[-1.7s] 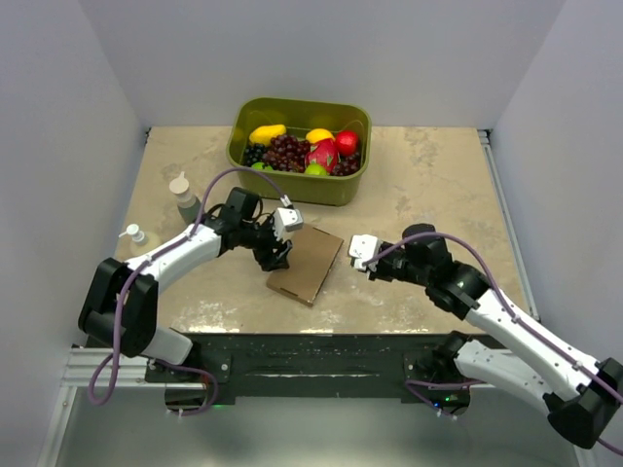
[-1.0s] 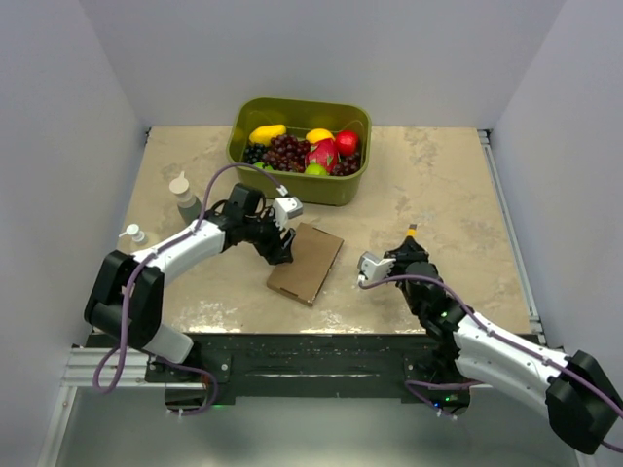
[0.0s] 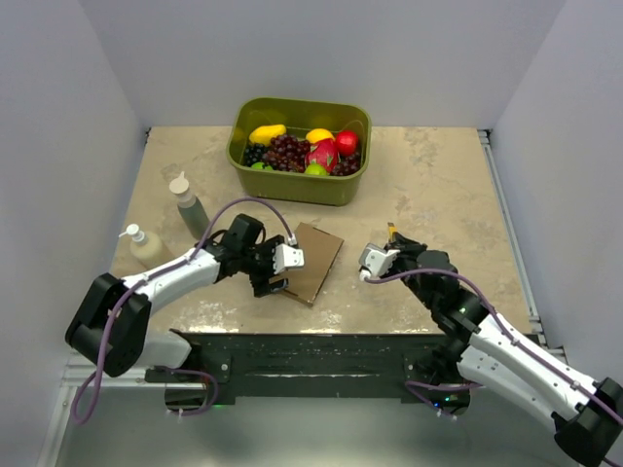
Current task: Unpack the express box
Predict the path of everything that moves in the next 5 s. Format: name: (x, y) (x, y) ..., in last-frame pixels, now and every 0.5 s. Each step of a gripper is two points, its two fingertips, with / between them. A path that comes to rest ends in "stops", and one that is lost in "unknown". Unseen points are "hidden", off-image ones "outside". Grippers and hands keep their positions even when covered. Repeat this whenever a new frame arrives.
brown cardboard box: (306, 264) (312, 256) (317, 244) stops
yellow utility knife: (392, 235) hidden hidden hidden hidden (365, 296) (346, 315) hidden hidden hidden hidden
robot's left gripper: (278, 262)/(281, 290) (283, 257)/(285, 283) (289, 234)/(287, 261) (277, 242)/(286, 258) (268, 246)/(282, 260) (284, 221)/(299, 231) (298, 218)/(311, 228) (300, 218)/(312, 228) stops
robot's right gripper: (390, 238)/(392, 233) (366, 238)/(370, 232) (356, 263)/(357, 257) (372, 221)/(375, 217) (359, 205)/(361, 200) (361, 271)/(358, 268) (345, 319)/(340, 318) (324, 314)/(319, 314) (323, 302)/(317, 302) stops

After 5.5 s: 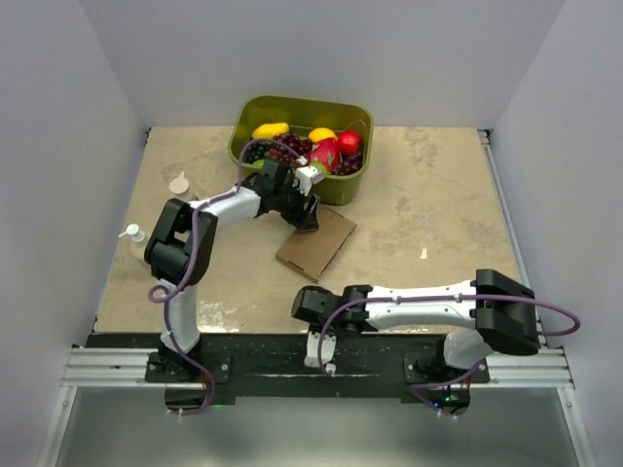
robot's left gripper: (306, 219)/(318, 229) (310, 220)/(321, 229) (291, 241)/(305, 250) (292, 226)/(304, 234) (310, 241)/(311, 241) (313, 240)/(313, 240) stops

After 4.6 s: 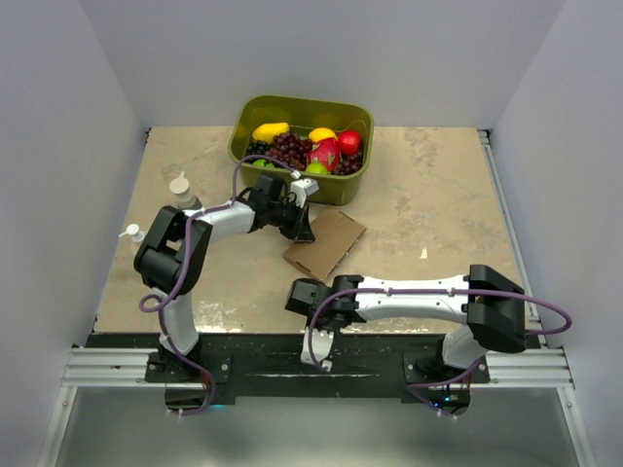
brown cardboard box: (325, 244) (326, 242) (326, 242) (326, 242) (325, 242) (325, 242) (324, 243) (320, 256) (300, 253) stops
yellow utility knife: hidden hidden hidden (327, 266) (405, 182) (398, 192) (401, 195) (397, 203) (395, 212) (384, 226) (381, 227)
robot's left gripper: (314, 239)/(314, 239) (315, 237)/(315, 237) (315, 237)/(315, 237) (316, 236)/(316, 236) (294, 199)/(309, 215) (290, 225)/(301, 248) (328, 231)/(336, 256) (311, 246)/(316, 273) (320, 219)/(326, 247) (298, 233)/(310, 256) (298, 234)/(310, 256)
robot's right gripper: (323, 299)/(318, 297) (325, 296)/(320, 294) (326, 294)/(321, 292) (322, 267)/(317, 264) (398, 181)/(402, 177) (397, 188)/(402, 188) (399, 195)/(403, 197) (399, 198)/(403, 200) (396, 211)/(399, 212) (385, 221)/(387, 224) (381, 222)/(384, 227)

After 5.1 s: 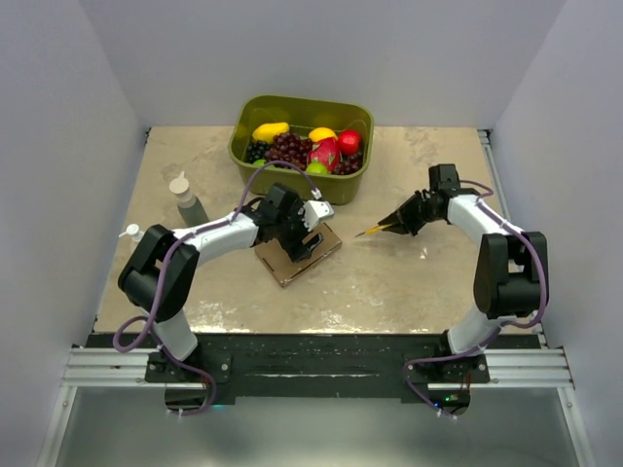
yellow utility knife: (380, 228) (371, 229) (362, 231) (359, 233) (361, 238) (361, 238) (361, 238) (358, 238) (358, 236) (359, 235) (361, 241)
robot's left gripper: (298, 234)/(310, 255) (301, 236)/(311, 256) (304, 238)/(312, 257) (306, 240)/(313, 257) stops
robot's right gripper: (380, 224)/(382, 228) (368, 207)/(372, 207) (354, 232)/(357, 229) (353, 235)/(356, 231) (355, 239)/(358, 236) (356, 237)/(359, 234) (355, 237)/(358, 234) (353, 239)/(357, 235) (352, 238)/(356, 234) (355, 233)/(359, 230) (357, 241)/(360, 237)

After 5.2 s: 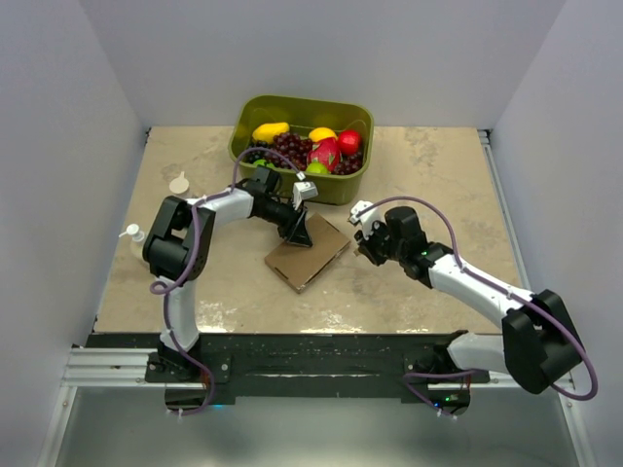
brown cardboard box: (308, 252) (308, 252) (300, 244) (297, 239) (298, 243) (301, 250) (300, 253) (300, 255) (302, 255) (304, 256) (308, 256)
yellow utility knife: (364, 249) hidden hidden (383, 225) (383, 225) (383, 225) (383, 225) (383, 225) hidden hidden hidden
robot's left gripper: (310, 242)/(312, 246) (310, 240)/(313, 248) (301, 226)/(309, 240) (288, 203)/(305, 219) (263, 233)/(284, 240) (272, 266)/(284, 264) (272, 269)/(283, 268) stops
robot's right gripper: (359, 249)/(363, 245) (383, 216)/(387, 212) (404, 249)/(408, 221) (349, 177)/(378, 155) (332, 224)/(355, 220) (331, 244)/(349, 245) (325, 251)/(342, 251) (325, 252)/(342, 252) (328, 255)/(345, 254) (334, 257)/(349, 257) (341, 257)/(353, 258)

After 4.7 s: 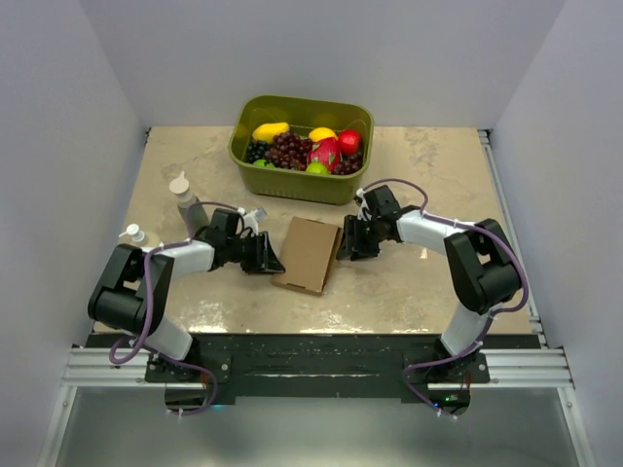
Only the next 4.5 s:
brown cardboard box: (308, 256) (308, 257) (308, 257) (309, 258) (311, 256) (329, 230) (336, 229) (325, 235) (318, 246) (313, 246)
reddish-brown flat pad: hidden hidden hidden hidden (311, 258) (328, 234) (333, 234) (325, 238) (317, 249) (313, 252)
robot's left gripper: (276, 271)/(283, 270) (276, 271)/(282, 270) (276, 271)/(281, 271) (274, 274)/(278, 274) (273, 246)/(276, 246) (257, 185)/(276, 196) (347, 197)/(353, 215) (338, 205)/(353, 224) (278, 233)/(298, 249) (286, 237)/(303, 251)
robot's right gripper: (340, 257)/(353, 259) (338, 258)/(351, 258) (339, 249)/(350, 247) (336, 254)/(337, 254) (337, 232)/(337, 232) (359, 211)/(359, 211) (365, 207)/(365, 207) (364, 214)/(365, 214) (368, 224)/(368, 224) (366, 213)/(386, 204)

